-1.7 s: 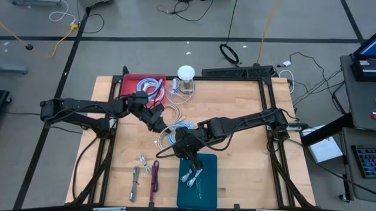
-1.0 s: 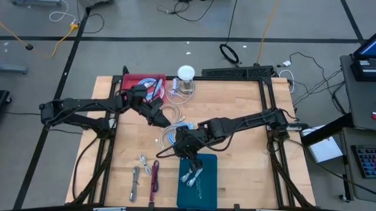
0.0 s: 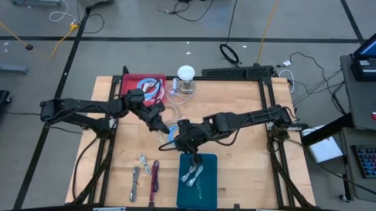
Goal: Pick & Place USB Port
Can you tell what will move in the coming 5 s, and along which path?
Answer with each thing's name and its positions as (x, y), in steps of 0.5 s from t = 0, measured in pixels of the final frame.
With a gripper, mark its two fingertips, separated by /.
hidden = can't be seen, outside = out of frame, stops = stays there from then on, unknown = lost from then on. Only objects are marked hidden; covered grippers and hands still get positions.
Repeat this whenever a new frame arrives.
beige coiled cable: (169, 134) (160, 110) (151, 86) (139, 87) (139, 88) (138, 89) (137, 89) stops
robot's left gripper: (169, 133)/(169, 132) (168, 122)/(169, 122) (148, 87)/(148, 86) (136, 85)/(137, 85) (135, 89)/(138, 86) (116, 89)/(122, 88) (134, 103)/(138, 103) (148, 119)/(152, 120) (173, 138)/(176, 138) (155, 162)/(159, 163) (141, 169)/(147, 168)
robot's right gripper: (178, 149)/(177, 146) (171, 151)/(170, 142) (176, 151)/(175, 142) (174, 142)/(173, 134) (174, 142)/(173, 134) (172, 142)/(172, 134) (179, 139)/(179, 131) (178, 133)/(178, 125) (191, 133)/(191, 126) (204, 140)/(204, 134) (204, 137)/(204, 130)

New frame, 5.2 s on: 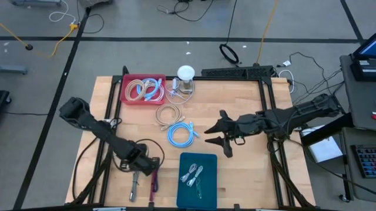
small white cable bundle: hidden (145, 165) hidden (185, 166) (188, 170) stops
robot's left gripper: (141, 168)/(148, 169) (142, 168)/(148, 169) (150, 159)/(151, 159) (186, 172)/(186, 172) (185, 172)/(187, 173) (186, 171)/(189, 172) (187, 165)/(194, 168) (186, 137)/(191, 140) (162, 125)/(167, 128) (160, 116)/(165, 117) (154, 118)/(159, 118)
robot's right gripper: (204, 141)/(204, 134) (207, 149)/(206, 142) (208, 149)/(207, 142) (207, 142)/(207, 135) stops

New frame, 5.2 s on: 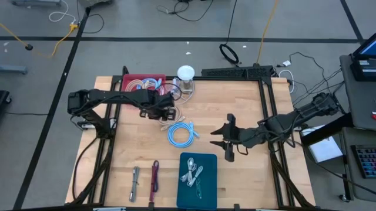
beige coiled cable: (169, 115) (169, 115) (169, 115) (169, 115) (169, 115) (169, 115) (169, 115) (169, 115) (170, 115) (173, 112) (171, 104)
robot's left gripper: (160, 119)/(165, 120) (169, 120)/(173, 123) (163, 114)/(165, 119) (166, 114)/(168, 119) (167, 123)/(169, 127) (168, 120)/(169, 125) (173, 113)/(175, 118) (175, 119)/(177, 124) (175, 120)/(177, 123) (176, 123)/(177, 124) (174, 100)/(175, 101)

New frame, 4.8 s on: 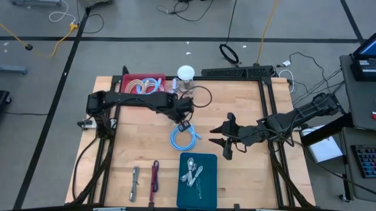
beige coiled cable: (177, 107) (163, 100) (150, 92) (142, 89) (139, 89) (136, 89) (135, 89) (135, 89) hidden hidden (134, 90)
robot's left gripper: (180, 115)/(181, 117) (157, 80)/(158, 81) (158, 80)/(159, 80) (150, 81)/(152, 81) (149, 81)/(150, 81) (140, 84)/(141, 83) (140, 85)/(142, 85) (140, 82)/(144, 80) (159, 112)/(161, 114) (147, 164)/(150, 165) (145, 184)/(145, 184)
robot's right gripper: (209, 139)/(210, 132) (209, 142)/(210, 136) (209, 143)/(210, 137) (209, 143)/(210, 136) (209, 143)/(210, 136) (209, 143)/(210, 136) (209, 143)/(210, 136) (209, 143)/(210, 136) (208, 139)/(209, 132) (205, 132)/(206, 126) (205, 130)/(206, 124)

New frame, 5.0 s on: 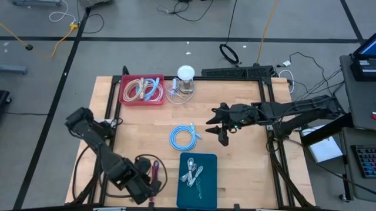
long gray cable bundle: (135, 183) hidden hidden hidden (156, 139) (177, 131) (189, 132) (194, 133) (198, 136) (197, 138) (203, 162)
robot's left gripper: (145, 184)/(145, 184) (124, 189)/(133, 191) (129, 185)/(138, 186) (134, 188)/(135, 188) (154, 152)/(154, 152) (181, 131)/(182, 132) (191, 136)/(192, 136) (199, 139)/(200, 139) (200, 139)/(200, 139) (192, 147)/(193, 148) (162, 145)/(163, 148)
robot's right gripper: (205, 130)/(206, 124) (205, 134)/(206, 127) (206, 137)/(206, 131) (207, 141)/(207, 135) (199, 138)/(199, 133) (191, 132)/(189, 131) (193, 131)/(190, 129) (193, 133)/(190, 131) (193, 135)/(192, 135) (193, 136)/(192, 136) (198, 157)/(198, 157)

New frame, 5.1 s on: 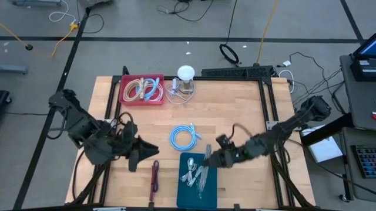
long gray cable bundle: (205, 168) (206, 166) (204, 175) (205, 177) (205, 179) (207, 184) stops
robot's left gripper: (159, 148)/(160, 152) (158, 162)/(159, 166) (156, 168)/(158, 173) (149, 173)/(150, 177) (147, 177)/(148, 181) (148, 181)/(149, 184) (148, 177)/(150, 179) (147, 180)/(150, 183) (145, 175)/(154, 181) (149, 180)/(153, 182) (150, 179)/(154, 182)
robot's right gripper: (199, 163)/(199, 163) (202, 163)/(203, 162) (195, 178)/(195, 177) (203, 182)/(202, 182) (205, 183)/(204, 183) (211, 187)/(208, 186) (180, 174)/(180, 168) (197, 178)/(195, 171) (199, 184)/(199, 178) (198, 189)/(197, 182) (198, 188)/(197, 182)

